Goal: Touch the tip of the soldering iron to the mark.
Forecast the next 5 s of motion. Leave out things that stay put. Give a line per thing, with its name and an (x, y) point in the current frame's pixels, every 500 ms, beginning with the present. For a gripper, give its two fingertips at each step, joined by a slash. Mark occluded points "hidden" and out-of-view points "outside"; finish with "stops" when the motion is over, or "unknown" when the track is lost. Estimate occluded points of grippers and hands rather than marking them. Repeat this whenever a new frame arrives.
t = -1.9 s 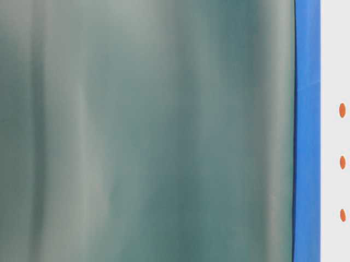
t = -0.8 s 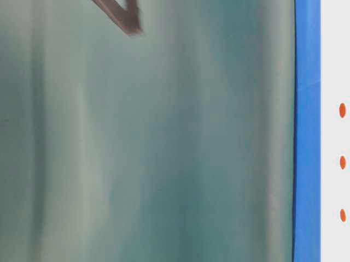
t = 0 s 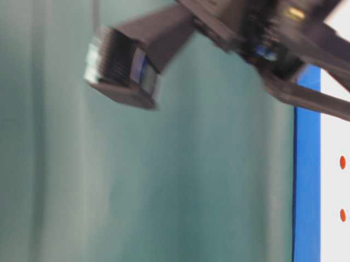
red-handled soldering iron: hidden hidden hidden hidden (306, 165) (293, 163) (262, 154) (249, 138) (253, 119) (256, 101) (259, 98)
black robot gripper: (349, 112)/(349, 121) outside outside outside (331, 136)/(323, 141) (318, 132)/(309, 138) (281, 127)/(275, 133) (263, 115)/(258, 120) (264, 99)/(260, 103) (264, 82)/(261, 86) (267, 78)/(263, 82)

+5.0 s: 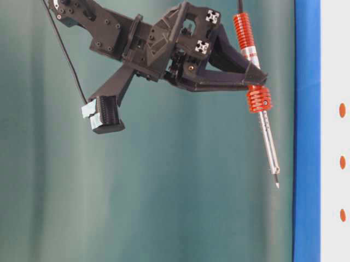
red-handled soldering iron: (259, 98) (262, 103) (297, 119) (319, 128) (320, 128) (320, 128) (282, 128) (245, 116) (248, 99) (250, 80) (251, 73)
black robot gripper: (267, 78)/(263, 82) (270, 84)/(266, 88) (304, 100)/(300, 104) (327, 109)/(323, 113) (329, 109)/(324, 113) (329, 109)/(324, 113) (290, 109)/(287, 112) (254, 97)/(251, 101) (256, 79)/(253, 83) (258, 61)/(255, 64) (259, 54)/(255, 57)

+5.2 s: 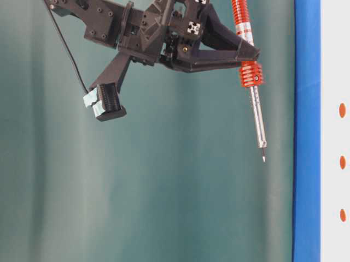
red-handled soldering iron: (251, 73) (280, 72) (313, 74) (322, 75) (322, 75) (321, 75) (304, 77) (238, 82) (240, 69) (240, 52) (241, 35)
black robot gripper: (259, 54)/(255, 57) (287, 53)/(283, 56) (321, 54)/(316, 58) (330, 55)/(325, 58) (330, 55)/(325, 58) (329, 55)/(325, 58) (312, 56)/(308, 60) (247, 63)/(243, 66) (249, 50)/(245, 54) (249, 33)/(245, 37) (249, 16)/(245, 19)

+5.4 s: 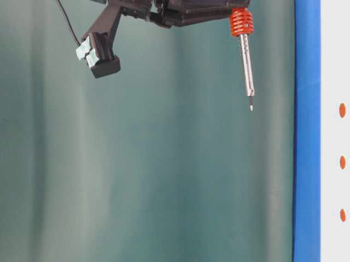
red-handled soldering iron: (241, 22) (271, 25) (289, 27) (305, 28) (320, 28) (304, 29) (266, 32) (231, 32) (232, 31) (261, 8) (276, 55)
black robot gripper: (249, 2)/(246, 5) (277, 5)/(273, 8) (296, 6)/(292, 9) (312, 6)/(308, 9) (328, 6)/(324, 10) (312, 8)/(308, 12) (275, 10)/(271, 14) (239, 12)/(235, 16) (242, 10)/(238, 14) outside outside

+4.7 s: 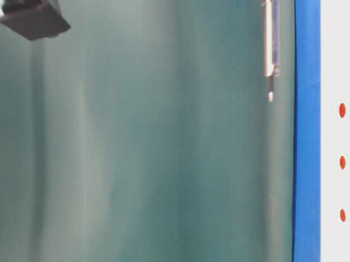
red-handled soldering iron: (272, 0) (278, 88) (288, 170) (299, 206) hidden hidden hidden hidden hidden hidden hidden
black robot gripper: outside outside (311, 139)/(303, 141) (324, 174)/(314, 176) outside outside outside outside (334, 125)/(304, 133) (288, 117)/(277, 120) (235, 76)/(227, 81)

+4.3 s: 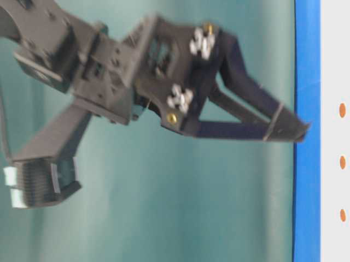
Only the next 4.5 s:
black robot gripper: (307, 132)/(295, 135) (255, 91)/(246, 96) (203, 51)/(197, 57) (172, 26)/(167, 34) outside outside outside outside outside outside

